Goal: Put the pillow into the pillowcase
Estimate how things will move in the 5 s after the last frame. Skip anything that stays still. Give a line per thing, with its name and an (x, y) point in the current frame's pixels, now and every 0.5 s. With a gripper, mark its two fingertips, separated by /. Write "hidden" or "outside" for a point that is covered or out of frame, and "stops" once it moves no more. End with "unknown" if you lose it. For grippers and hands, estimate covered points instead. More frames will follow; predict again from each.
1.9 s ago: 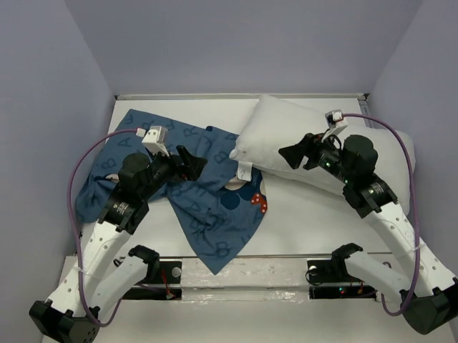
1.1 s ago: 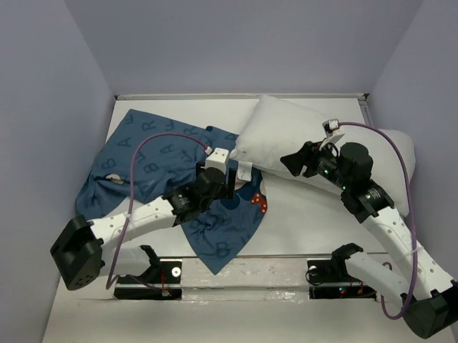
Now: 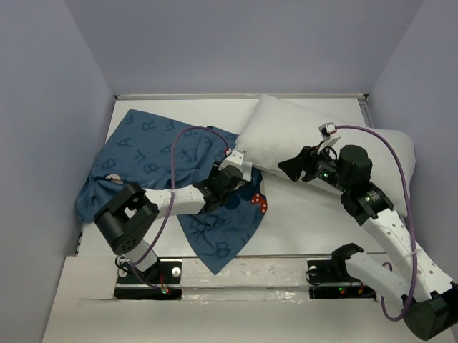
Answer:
robot's left gripper: (214, 176)/(225, 181) (219, 179)/(228, 182) (220, 177)/(220, 177) (214, 166)/(214, 166) (207, 154)/(207, 154) (206, 150)/(206, 150) (189, 152)/(192, 151) (189, 133)/(213, 130) (198, 136)/(219, 136) (207, 128)/(210, 128) (212, 129)/(212, 129)
robot's right gripper: (278, 163)/(289, 159) (277, 163)/(288, 160) (274, 165)/(281, 162) (253, 180)/(253, 180) (226, 161)/(237, 149) (221, 153)/(225, 146) (211, 123)/(211, 123) (212, 125)/(212, 125) (216, 122)/(216, 122) (222, 121)/(222, 121) (233, 128)/(244, 115)

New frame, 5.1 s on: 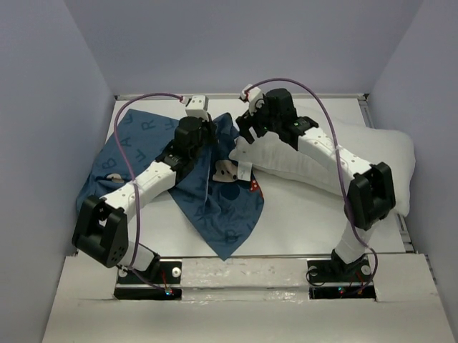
white pillow: (323, 154) (325, 155) (325, 165) (313, 183) (302, 178) (285, 179) (283, 179) stops
robot's left gripper: (214, 125)/(214, 125) (222, 118)/(222, 118) (218, 118)/(218, 118) (218, 118)/(218, 118) (213, 125)/(213, 125) (209, 136)/(209, 136) (207, 138)/(207, 138) (207, 140)/(207, 140) (200, 141)/(202, 141) (189, 164)/(196, 164) (197, 166)/(204, 166)
robot's right gripper: (240, 133)/(254, 118) (267, 146)/(267, 146) (293, 141)/(293, 141) (273, 172)/(273, 172) (252, 153)/(252, 153) (222, 173)/(222, 173) (205, 175)/(215, 162) (190, 171)/(200, 163) (195, 163)/(195, 163) (199, 156)/(199, 156) (199, 160)/(199, 160)

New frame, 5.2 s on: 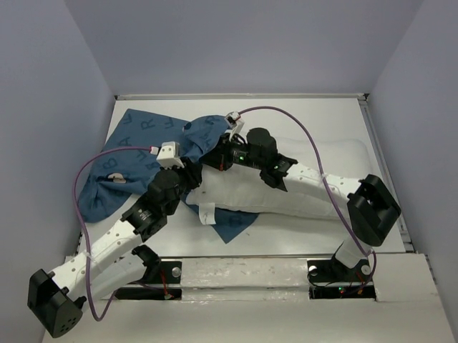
white pillow: (283, 176) (283, 175) (283, 177) (280, 180) (278, 178) (273, 174) (269, 169) (282, 180) stops
blue patterned pillowcase: (170, 169) (170, 168) (170, 168) (168, 168) (167, 166) (166, 166) (168, 169) (177, 189) (176, 195) (172, 199) (172, 199)
robot's left gripper: (191, 165)/(200, 164) (198, 159)/(198, 159) (196, 163)/(196, 163) (200, 171)/(200, 171) (202, 175)/(202, 175) (219, 171)/(219, 171) (233, 182)/(233, 182) (223, 171)/(242, 175) (208, 142)/(229, 141) (212, 140)/(224, 140) (216, 142)/(228, 142)
robot's right gripper: (200, 158)/(200, 158) (201, 158)/(201, 158) (221, 179)/(234, 166) (212, 181)/(212, 181) (228, 149)/(228, 149) (205, 154)/(205, 154) (205, 154)/(205, 154) (230, 183)/(230, 183) (224, 196)/(224, 196) (233, 200)/(247, 190) (244, 154)/(260, 148)

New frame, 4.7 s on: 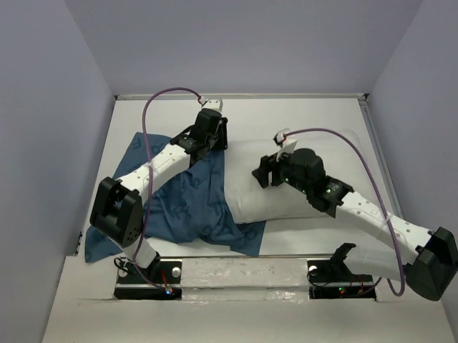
white pillow: (281, 182) (278, 187) (272, 208) (271, 206) (269, 206) (266, 206) (265, 208) (278, 203) (284, 201) (292, 199) (297, 197)
blue patterned pillowcase: (172, 199) (173, 204) (175, 225) (174, 226) (173, 225) (172, 224) (168, 216) (176, 183) (182, 159) (190, 152) (194, 150)
robot's left gripper: (214, 140)/(226, 140) (218, 143)/(227, 144) (205, 144)/(226, 146) (185, 156)/(209, 158) (206, 163)/(206, 163) (218, 151)/(218, 151) (245, 145)/(245, 145) (270, 127)/(270, 127) (286, 137)/(301, 135) (218, 148)/(239, 149) (197, 193)/(217, 192)
robot's right gripper: (250, 173)/(265, 165) (247, 165)/(248, 164) (243, 194)/(243, 194) (244, 191)/(244, 191) (241, 192)/(249, 188) (231, 181)/(245, 164) (216, 191)/(216, 190) (230, 168)/(230, 167) (243, 150)/(243, 150) (262, 145)/(263, 145) (267, 140)/(267, 140)

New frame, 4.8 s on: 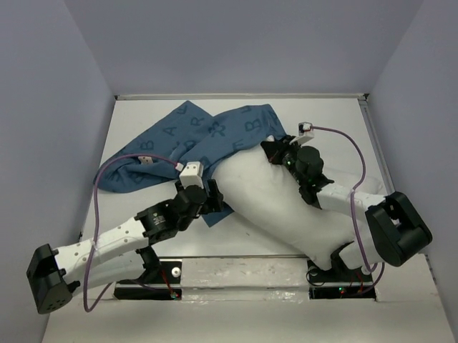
white pillow: (295, 197) (299, 196) (303, 194) (311, 171) (304, 162) (303, 172) (302, 181) stops
blue patterned pillowcase: (193, 151) (194, 149) (195, 148) (204, 158) (205, 164) (207, 172) (209, 180) (209, 181) (209, 181) (209, 180) (206, 166)
robot's left gripper: (200, 194)/(221, 194) (198, 186)/(216, 185) (226, 175)/(226, 175) (269, 195)/(269, 195) (270, 203)/(271, 204) (242, 129)/(258, 133) (251, 144)/(264, 147) (250, 147)/(266, 153) (251, 151)/(263, 156) (265, 150)/(265, 150) (294, 128)/(294, 128)
robot's right gripper: (265, 141)/(265, 141) (266, 140)/(267, 140) (270, 134)/(270, 134) (283, 111)/(284, 111) (271, 128)/(272, 128) (268, 145)/(268, 145) (266, 152)/(267, 152) (267, 151)/(267, 151) (267, 151)/(267, 151) (267, 151)/(267, 151) (254, 143)/(254, 143)

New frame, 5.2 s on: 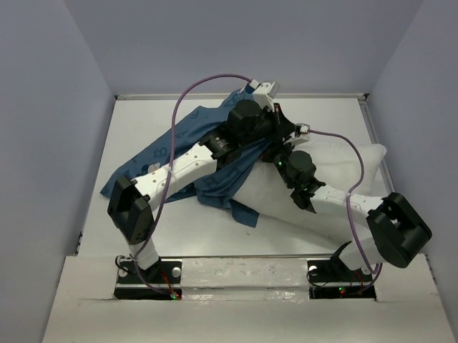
white pillow: (302, 178) (302, 179) (303, 179) (303, 179) (301, 162) (303, 166) (303, 171) (303, 176) stops
blue patterned pillowcase: (204, 156) (203, 154) (203, 155) (203, 154) (208, 164) (217, 174) (215, 175) (213, 176) (209, 177) (199, 177) (197, 177)
robot's left gripper: (298, 129)/(298, 129) (275, 129)/(297, 131) (218, 203)/(237, 205) (225, 197)/(241, 199) (272, 208)/(272, 208) (289, 192)/(304, 209) (176, 113)/(196, 106) (183, 122)/(203, 122) (188, 124)/(188, 124) (147, 128)/(147, 128) (218, 94)/(236, 93)
robot's right gripper: (254, 136)/(255, 136) (264, 137)/(265, 137) (267, 129)/(268, 129) (269, 126)/(269, 127) (268, 124)/(268, 124) (274, 131)/(275, 132) (284, 136)/(284, 137) (274, 141)/(275, 141) stops

